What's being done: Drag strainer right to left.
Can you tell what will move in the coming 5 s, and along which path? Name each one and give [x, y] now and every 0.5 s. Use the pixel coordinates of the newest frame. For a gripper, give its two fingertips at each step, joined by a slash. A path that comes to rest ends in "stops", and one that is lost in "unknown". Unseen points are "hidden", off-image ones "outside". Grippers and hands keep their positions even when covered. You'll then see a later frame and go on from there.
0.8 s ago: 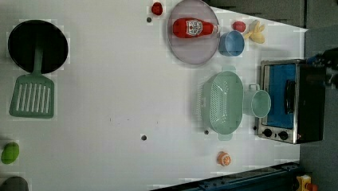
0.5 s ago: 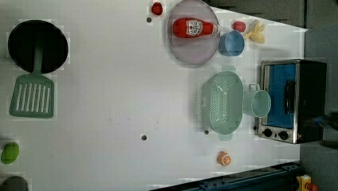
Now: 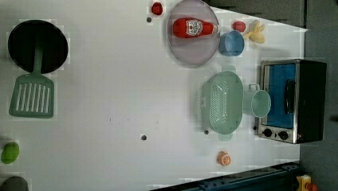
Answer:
green oval strainer: [223, 103] [223, 103] [223, 103] [223, 103] [222, 103] [212, 104] [197, 105] [183, 106] [163, 104] [148, 102] [134, 100]
black robot gripper: outside outside [218, 93]/[222, 114] [214, 94]/[218, 114] [211, 94]/[212, 116] [200, 95]/[200, 118] [185, 96]/[185, 119] [170, 97]/[169, 121] [150, 95]/[150, 119] [134, 91]/[135, 117] [118, 89]/[119, 116]

